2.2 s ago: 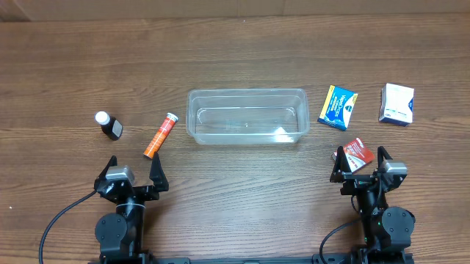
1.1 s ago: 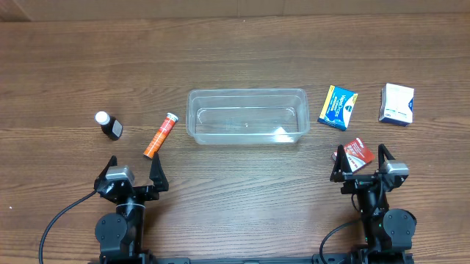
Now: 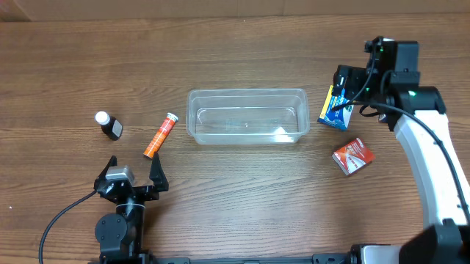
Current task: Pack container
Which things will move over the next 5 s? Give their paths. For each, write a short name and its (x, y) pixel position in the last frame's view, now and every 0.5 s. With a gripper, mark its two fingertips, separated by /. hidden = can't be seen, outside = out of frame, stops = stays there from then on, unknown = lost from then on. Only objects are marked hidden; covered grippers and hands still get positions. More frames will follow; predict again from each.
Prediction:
blue and yellow box: (338, 107) (338, 107) (338, 107) (338, 108) (328, 108) (305, 105) (289, 104) (292, 106) (291, 109) (292, 112) (288, 117)
robot's right gripper: (334, 78)/(371, 83) (327, 96)/(359, 106) (326, 99)/(357, 110) (323, 103)/(352, 112) (327, 109)/(349, 116) (322, 88)/(346, 92) (274, 104)/(299, 102) (279, 111)/(304, 111) (277, 108)/(301, 107) (277, 112)/(304, 111) (276, 112)/(305, 111)

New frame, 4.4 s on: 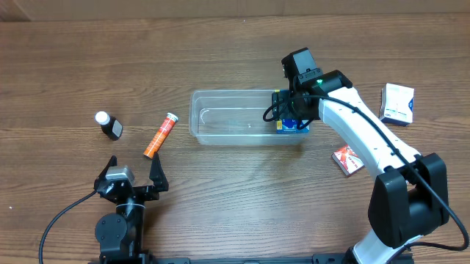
blue and yellow box: (292, 111) (289, 116) (285, 120) stops
white and navy box: (397, 104) (397, 104) (397, 104) (397, 104) (398, 104) (398, 106) (398, 108) (381, 88) (327, 74) (305, 99) (288, 113)
robot's right gripper: (277, 111)/(303, 111) (276, 112)/(305, 111) (277, 112)/(307, 111) (368, 69)/(406, 78) (383, 90)/(417, 96) (387, 99)/(421, 105) (384, 108)/(409, 114) (373, 92)/(398, 98) (303, 80)/(327, 82) (287, 105)/(316, 103) (271, 114)/(299, 112)

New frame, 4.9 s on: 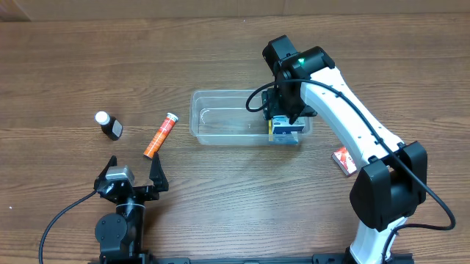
red and white box: (353, 156) (353, 156) (353, 156) (353, 156) (353, 156) (353, 156) (358, 140) (367, 113) (279, 87) (257, 110) (255, 114)
robot's right gripper: (272, 114)/(300, 112) (273, 117)/(302, 114) (273, 117)/(303, 114) (328, 103)/(369, 111) (350, 124)/(379, 147) (341, 144)/(366, 169) (343, 151)/(361, 170) (354, 105)/(376, 120) (256, 92)/(283, 92) (243, 112)/(269, 111) (242, 113)/(266, 113)

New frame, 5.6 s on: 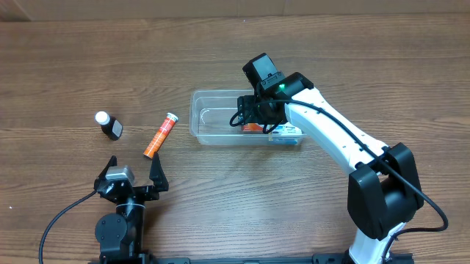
robot's right gripper: (242, 117)/(266, 116) (244, 119)/(267, 109) (245, 124)/(262, 104) (214, 126)/(219, 123) (231, 117)/(231, 117) (238, 124)/(238, 124) (252, 94)/(252, 94) (230, 120)/(230, 120) (230, 128)/(230, 128) stops

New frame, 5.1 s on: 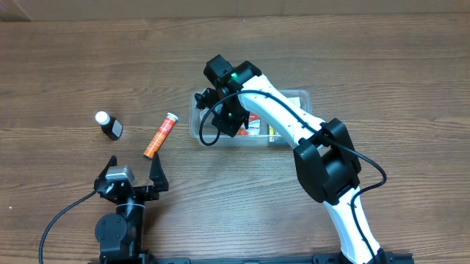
robot's left gripper: (116, 160)/(154, 153) (116, 160)/(154, 153) (116, 160)/(154, 153) (116, 160)/(154, 153) (116, 160)/(154, 153) (116, 160)/(154, 153) (107, 153)/(151, 150) (131, 115)/(167, 116) (139, 108)/(170, 114) (151, 110)/(180, 122) (163, 126)/(169, 129)
robot's right gripper: (227, 129)/(227, 129) (229, 127)/(229, 127) (234, 126)/(234, 126) (240, 126)/(240, 126) (234, 88)/(235, 88) (369, 34)/(407, 45) (379, 34)/(417, 47) stops

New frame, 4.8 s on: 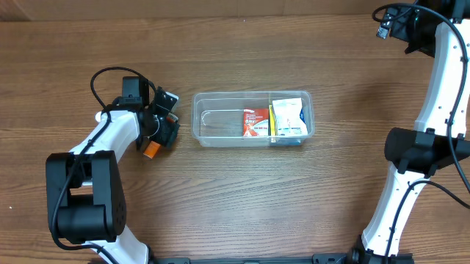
orange tube with white cap: (161, 136) (161, 137) (155, 109) (197, 117) (230, 124) (232, 127) (232, 131) (232, 136) (231, 140) (228, 143) (228, 143)
robot's left gripper: (156, 121)/(176, 130) (163, 127)/(169, 130) (156, 100)/(162, 103) (226, 93)/(228, 100) (237, 114)/(237, 120) (243, 119)/(243, 126) (244, 117)/(244, 129) (246, 112)/(247, 125) (246, 121)/(246, 131) (249, 104)/(251, 117) (173, 68)/(202, 89)

